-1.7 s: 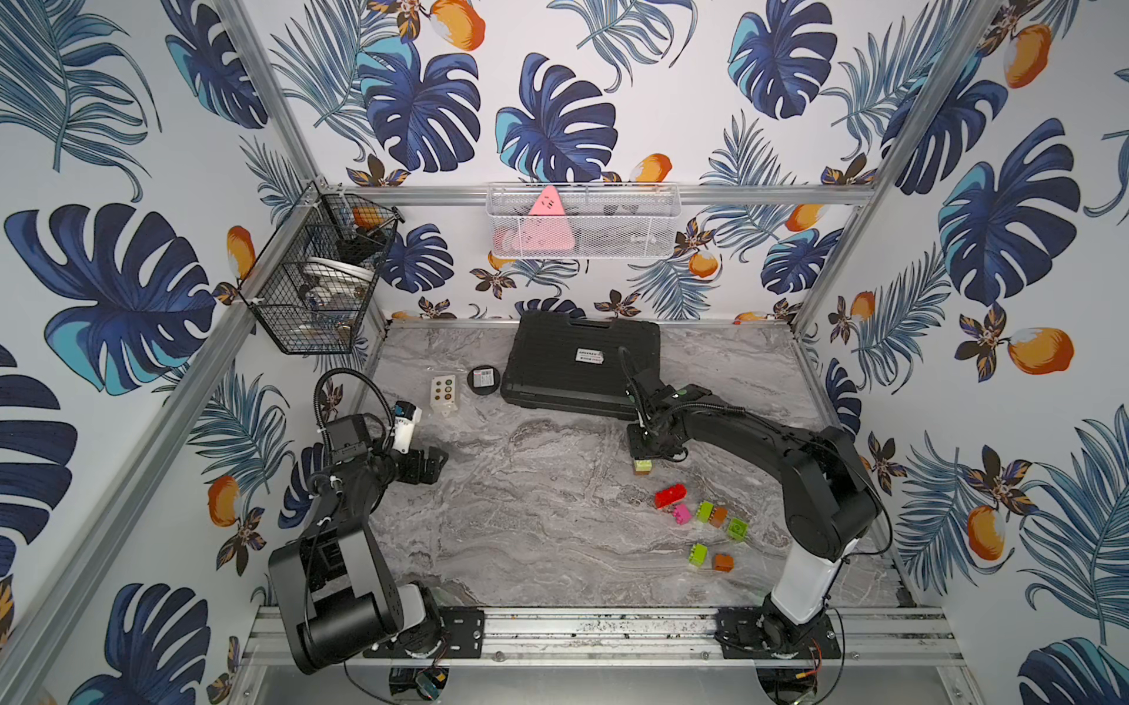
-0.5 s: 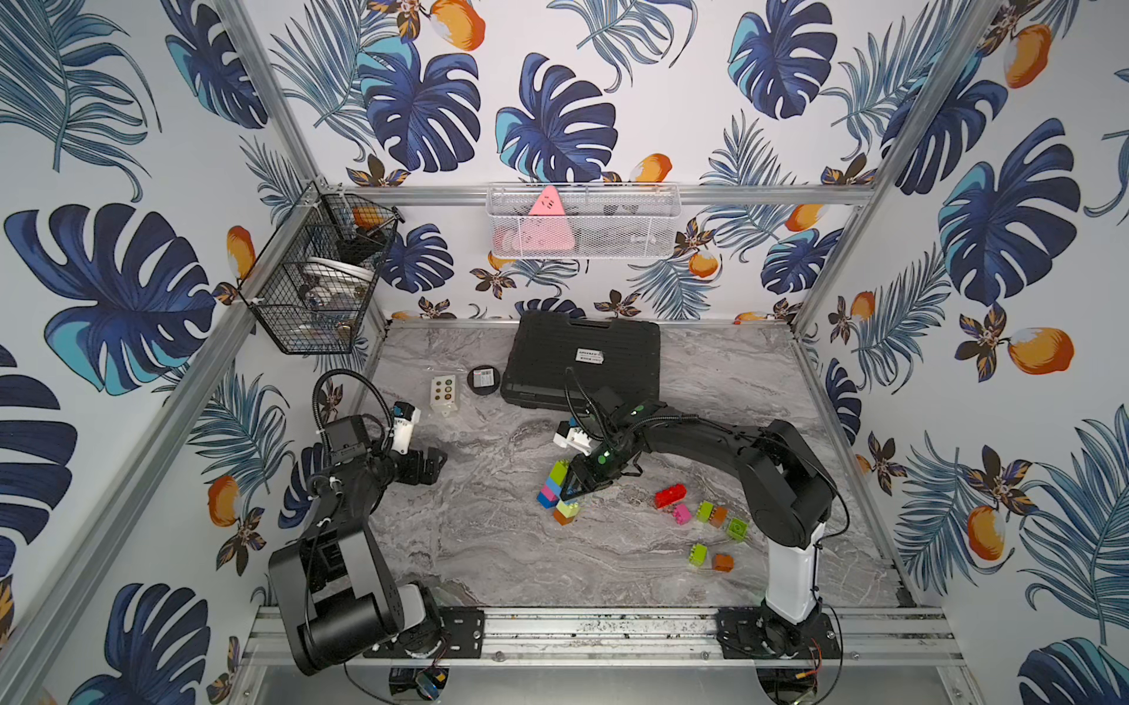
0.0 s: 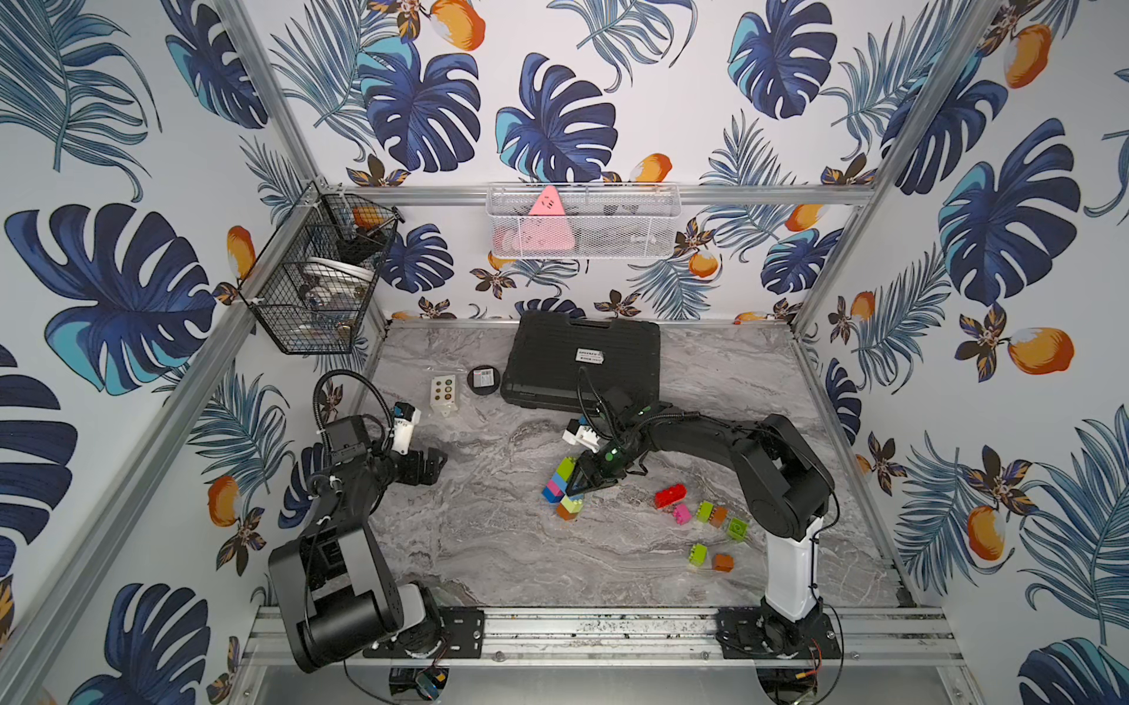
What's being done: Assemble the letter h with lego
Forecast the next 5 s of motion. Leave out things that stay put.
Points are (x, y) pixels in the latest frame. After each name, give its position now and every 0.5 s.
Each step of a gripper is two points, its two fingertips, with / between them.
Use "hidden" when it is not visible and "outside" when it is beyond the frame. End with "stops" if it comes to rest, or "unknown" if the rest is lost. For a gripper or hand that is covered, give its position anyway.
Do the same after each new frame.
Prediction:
pink lego brick: (681, 513) (681, 513) (681, 513) (681, 513) (681, 513) hidden hidden (665, 518) (624, 521) (607, 525) (621, 529)
left gripper: (446, 460)/(444, 453) (446, 460)/(444, 453) (446, 460)/(444, 453) (446, 460)/(444, 453) (448, 462)/(447, 455) (452, 464)/(450, 456) (456, 462)/(455, 454) (484, 469)/(485, 460) (536, 502)/(534, 492) (561, 522)/(555, 510) (563, 523)/(556, 511)
right gripper: (568, 493)/(566, 479) (573, 488)/(570, 476) (577, 482)/(574, 470) (563, 479)/(560, 467) (570, 473)/(566, 461) (634, 501)/(632, 486) (669, 520)/(669, 505) (662, 518)/(665, 506) (620, 518)/(620, 509) (604, 520)/(600, 511) (617, 524)/(614, 515)

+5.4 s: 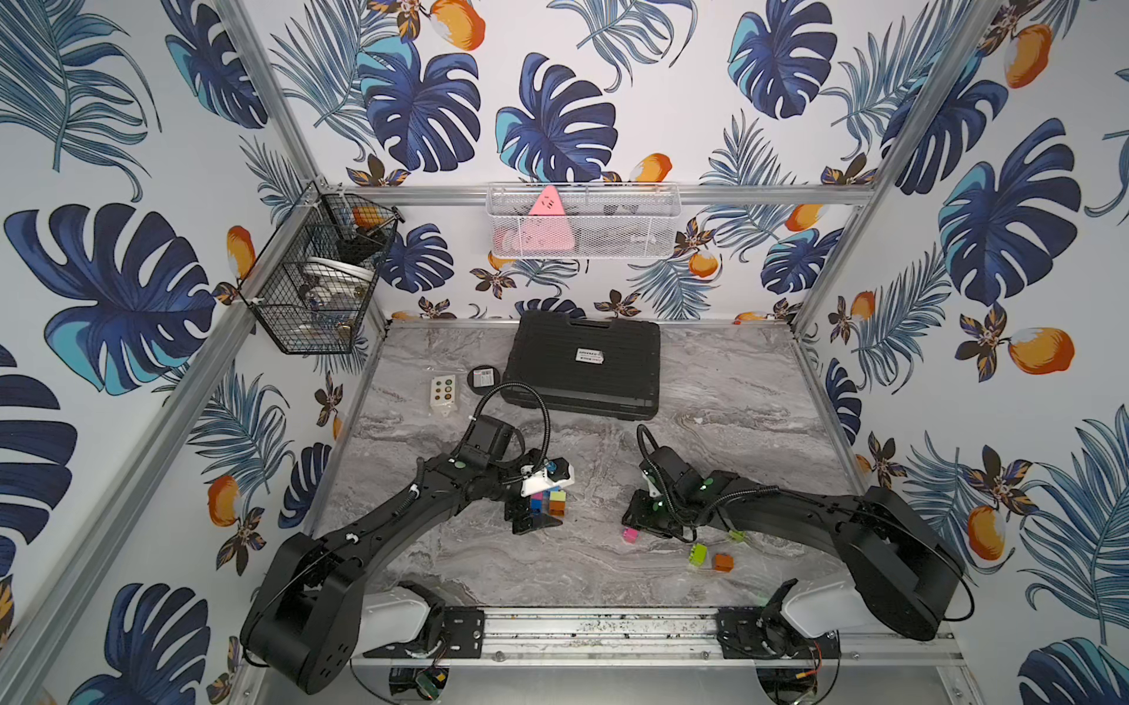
pink lego brick: (630, 534) hidden hidden hidden hidden hidden hidden hidden hidden hidden (607, 505)
left gripper: (563, 523)/(556, 511) (560, 525)/(551, 513) (552, 524)/(545, 513) (545, 523)/(538, 513) (543, 521)/(536, 511) (541, 519)/(534, 509) (540, 518)/(533, 508) (540, 517)/(534, 508) (544, 516)/(538, 507) (574, 520)/(567, 509) (601, 522)/(594, 510)
right gripper: (626, 527)/(623, 518) (630, 535)/(625, 525) (630, 543)/(623, 531) (630, 550)/(621, 536) (617, 539)/(609, 525) (599, 523)/(594, 510) (610, 531)/(605, 516) (604, 521)/(599, 508) (602, 512)/(597, 500) stops

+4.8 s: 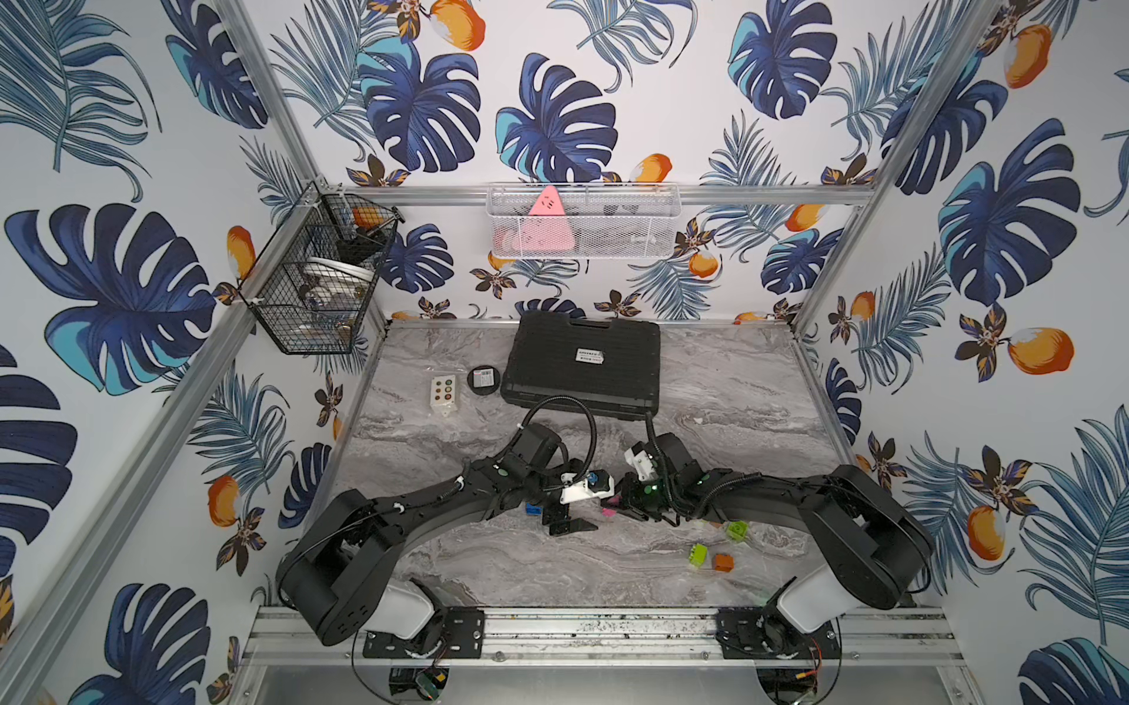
lime green lego brick: (697, 553) (697, 553) (697, 553) (697, 553) (697, 553) (697, 553) hidden hidden hidden hidden (598, 508)
left gripper: (598, 527)/(591, 516) (605, 515)/(598, 501) (605, 508)/(601, 497) (606, 506)/(602, 494) (605, 512)/(601, 499) (605, 516)/(598, 500) (601, 515)/(592, 499) (594, 519)/(585, 505) (592, 523)/(585, 508) (593, 521)/(589, 506) (594, 520)/(594, 504)
right gripper: (609, 511)/(603, 502) (602, 502)/(598, 492) (604, 502)/(601, 490) (633, 491)/(626, 475) (682, 495)/(674, 480) (688, 534)/(677, 517) (690, 555)/(674, 540) (661, 551)/(649, 538) (633, 540)/(625, 527) (617, 529)/(611, 516) (601, 519)/(597, 505)

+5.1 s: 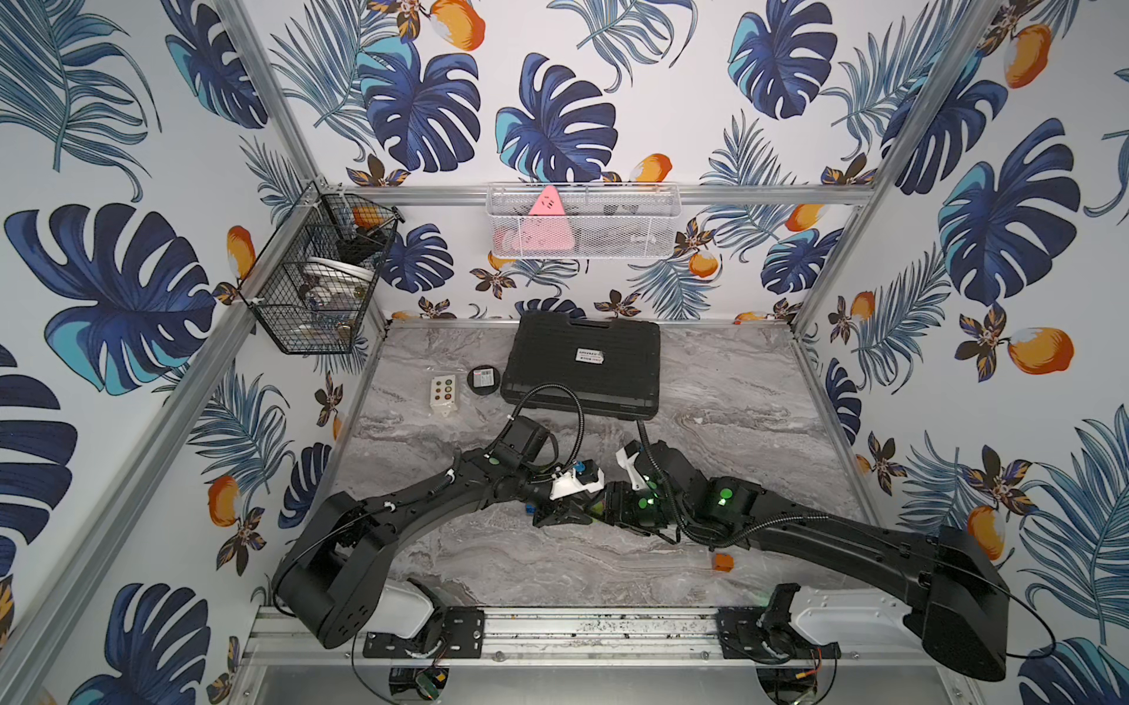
left gripper: (595, 520)/(595, 504) (597, 516)/(595, 501) (599, 513)/(596, 498) (603, 511)/(599, 497) (606, 510)/(601, 495) (610, 507)/(604, 495) (614, 506)/(607, 493) (618, 506)/(611, 493) (623, 504)/(616, 492) (621, 501)/(613, 489) (612, 499)/(607, 486)
right gripper: (598, 516)/(595, 502) (635, 514)/(629, 499) (672, 512)/(664, 496) (685, 511)/(677, 495) (683, 511)/(676, 495) (681, 511)/(674, 495) (679, 511)/(672, 495) (680, 510)/(673, 494) (681, 509)/(674, 493) (689, 514)/(681, 498) (707, 522)/(697, 508)

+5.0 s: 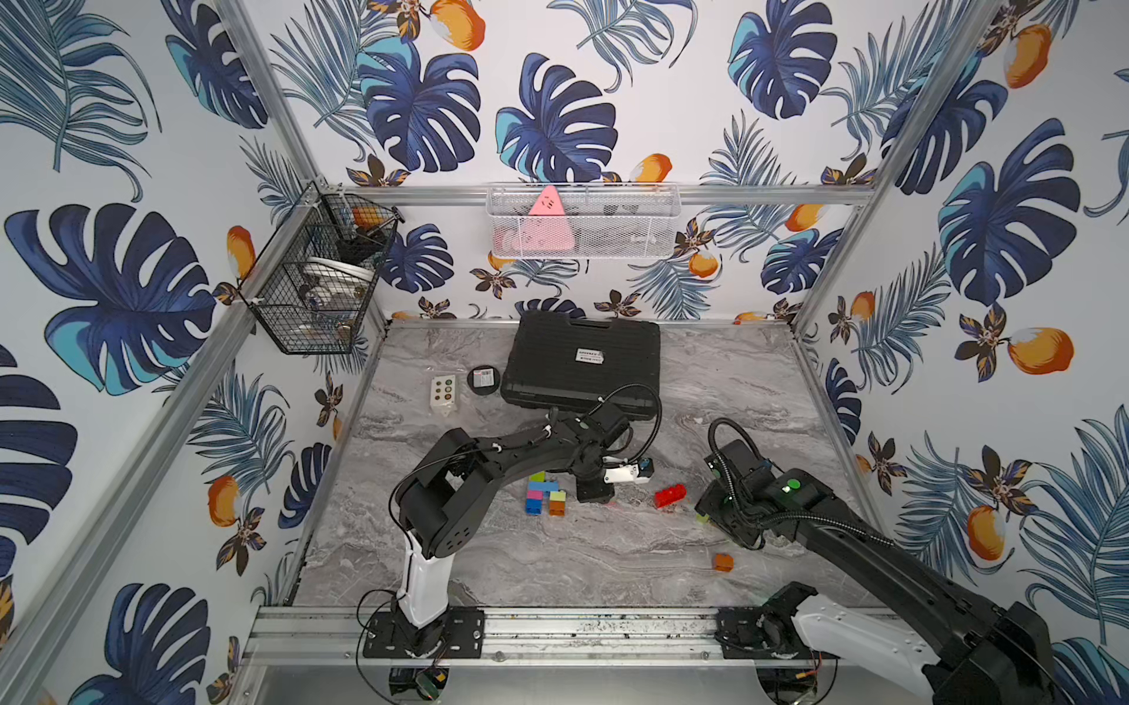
orange lego brick: (722, 562) (722, 562) (722, 562) hidden hidden hidden hidden hidden hidden (566, 483) hidden
left gripper: (612, 499)/(607, 486) (604, 501)/(597, 485) (593, 494)/(586, 480) (571, 490)/(564, 476) (558, 485)/(549, 471) (552, 485)/(543, 471) (547, 479)/(538, 467) (547, 477)/(538, 465) (551, 482)/(543, 458) (555, 490)/(550, 454) (558, 482)/(553, 461)
right gripper: (707, 522)/(697, 508) (722, 546)/(711, 529) (712, 557)/(699, 540) (693, 552)/(679, 536) (616, 541)/(609, 529) (610, 541)/(603, 527) (595, 527)/(588, 514) (602, 525)/(595, 513) (591, 509)/(584, 496) (559, 485)/(554, 470) (546, 480)/(544, 464)

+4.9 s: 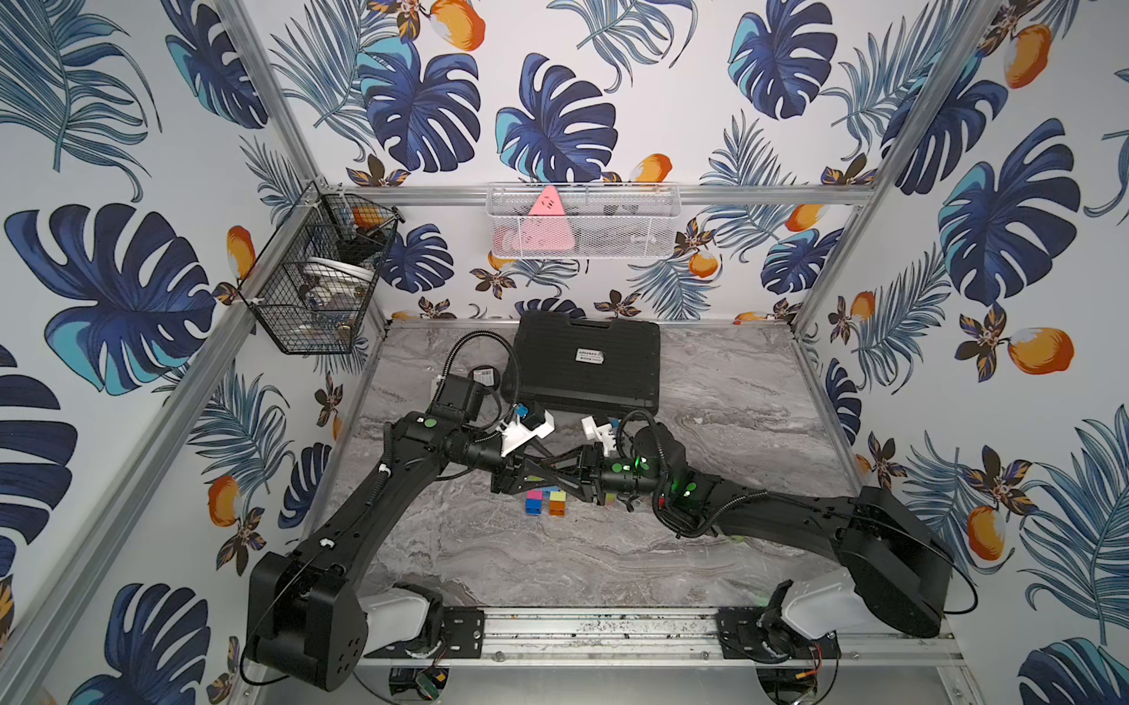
orange lego brick: hidden hidden (563, 490) hidden hidden (609, 548) stops
left gripper: (558, 483)/(552, 460) (558, 481)/(554, 465) (568, 502)/(561, 486) (597, 535)/(590, 520) (609, 549)/(603, 535) (590, 527)/(585, 513) (573, 509)/(566, 495) (565, 499)/(558, 485) (563, 493)/(555, 480) stops
right gripper: (545, 479)/(543, 465) (550, 483)/(547, 462) (642, 462)/(630, 437) (704, 483)/(690, 462) (740, 500)/(726, 481) (728, 507)/(712, 486) (713, 505)/(697, 488) (705, 504)/(689, 491) (679, 496)/(666, 481) (693, 513)/(677, 497) (703, 526)/(686, 509)

